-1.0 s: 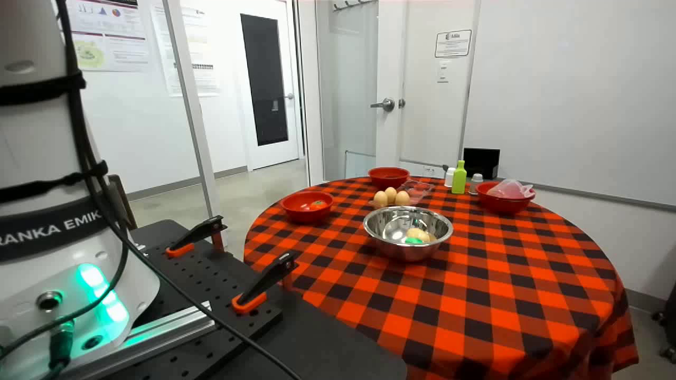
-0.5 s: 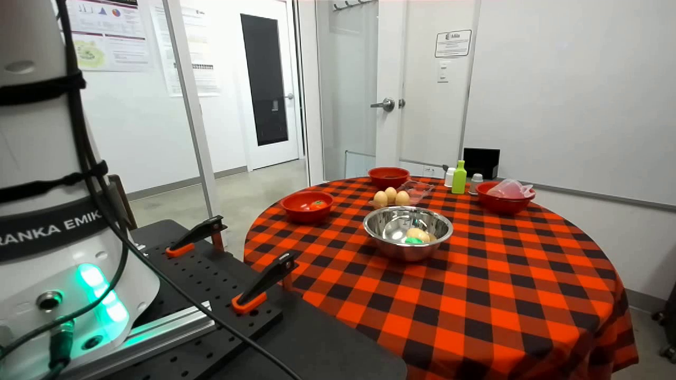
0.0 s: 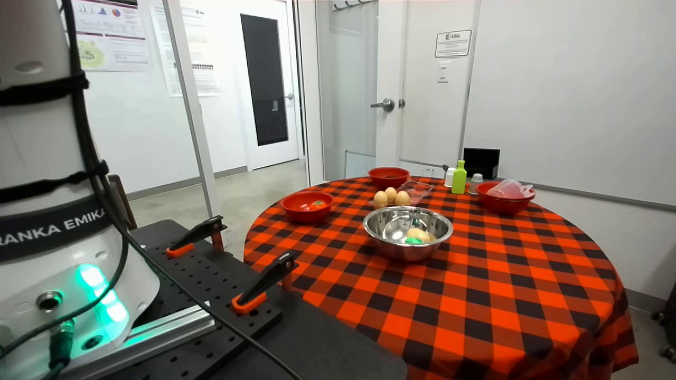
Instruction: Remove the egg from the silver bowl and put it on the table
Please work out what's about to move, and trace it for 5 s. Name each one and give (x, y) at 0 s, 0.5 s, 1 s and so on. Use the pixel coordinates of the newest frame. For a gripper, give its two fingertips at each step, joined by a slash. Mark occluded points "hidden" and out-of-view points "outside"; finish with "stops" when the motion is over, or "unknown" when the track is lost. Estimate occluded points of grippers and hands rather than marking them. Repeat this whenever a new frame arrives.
gripper: outside (321, 18)/(271, 26) (353, 70)/(303, 73) (380, 113)/(335, 113) (409, 150)/(367, 148) (425, 178)/(384, 174) (428, 185)/(388, 180) (435, 185)/(396, 184) (434, 195)/(397, 196) (430, 207)/(397, 212) (426, 219)/(396, 224)

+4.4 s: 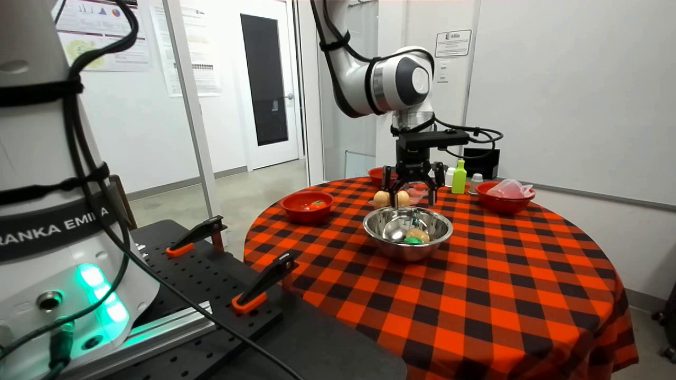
tan egg: (417, 236) (417, 236) (416, 236) (416, 236) (413, 237) (417, 237) (416, 208) (387, 187) (359, 186) (353, 202) (353, 220)
gripper: (431, 205)/(397, 209) (427, 217)/(396, 222) (422, 226)/(393, 231) (421, 233)/(393, 237) (416, 241)/(401, 244) (419, 239)/(405, 242) (427, 213)/(412, 216) (388, 184)/(375, 187) (355, 184)/(342, 184) (356, 203)/(344, 203) (355, 224)/(344, 224)

